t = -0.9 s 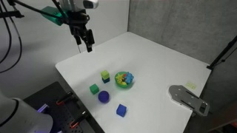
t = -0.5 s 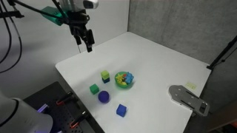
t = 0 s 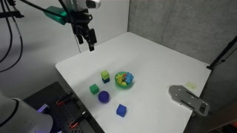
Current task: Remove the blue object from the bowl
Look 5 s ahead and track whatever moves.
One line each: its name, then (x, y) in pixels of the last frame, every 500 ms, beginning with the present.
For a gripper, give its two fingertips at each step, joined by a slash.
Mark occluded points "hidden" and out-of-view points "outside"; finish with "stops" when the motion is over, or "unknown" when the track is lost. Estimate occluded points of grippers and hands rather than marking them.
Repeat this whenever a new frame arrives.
light blue toy: (129, 78) (129, 78) (129, 78) (129, 78) (129, 78) (129, 78) (129, 78) (130, 78) (130, 78) (130, 74) (123, 72)
gripper: (92, 51)/(82, 45) (103, 50)/(94, 44) (113, 56)/(104, 50) (121, 62)/(113, 57) (128, 69)/(121, 64) (130, 74)/(125, 69) (132, 76)/(126, 72) (132, 77)/(127, 74) (130, 76)/(129, 75) (130, 71)/(129, 70) (122, 69)/(122, 68)

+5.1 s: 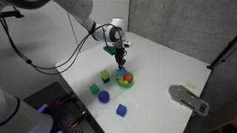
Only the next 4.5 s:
light blue toy: (121, 72) (111, 70) (109, 70) (107, 70) (106, 71) (106, 72) (108, 79) (111, 90) stops
gripper: (121, 69)/(120, 68) (110, 68)/(109, 67) (107, 66)/(106, 65) (105, 66)/(105, 66) (106, 68)/(105, 68) (106, 69)/(105, 69) (106, 69)/(104, 68) (106, 67)/(101, 65) (107, 63)/(101, 60) (108, 61)/(101, 56)

